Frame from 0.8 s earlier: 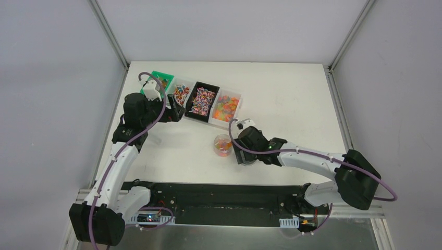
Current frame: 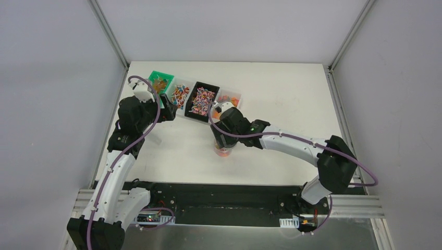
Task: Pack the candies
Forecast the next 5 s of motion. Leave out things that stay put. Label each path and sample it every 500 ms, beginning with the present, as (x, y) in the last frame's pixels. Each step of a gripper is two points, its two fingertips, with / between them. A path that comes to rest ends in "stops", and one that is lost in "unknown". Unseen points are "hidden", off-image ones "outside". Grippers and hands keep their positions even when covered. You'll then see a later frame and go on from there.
robot's left gripper: (158, 106)/(176, 105) (158, 106)/(176, 105) (158, 106)/(176, 105) (159, 106)/(177, 106) (159, 106)/(176, 106) (157, 107)/(177, 106) (186, 117)/(198, 116) (205, 131)/(214, 130) (210, 134)/(218, 133) (217, 140)/(221, 139) (219, 138)/(222, 138)
robot's right gripper: (218, 141)/(234, 133) (215, 145)/(230, 136) (213, 144)/(229, 134) (213, 144)/(229, 134) (212, 145)/(229, 134) (213, 140)/(231, 130) (228, 139)/(241, 134) (232, 143)/(239, 141) (232, 142)/(238, 140) (230, 138)/(233, 138) (232, 136)/(234, 135)

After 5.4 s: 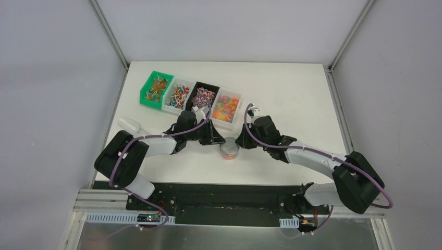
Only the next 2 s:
robot's left gripper: (223, 141)/(225, 141) (221, 141)/(226, 140) (206, 109)/(220, 111) (181, 99)/(200, 102) (180, 106)/(199, 109)
robot's right gripper: (236, 141)/(238, 140) (237, 139)/(245, 138) (241, 122)/(259, 120) (264, 111)/(284, 113) (271, 111)/(292, 112)

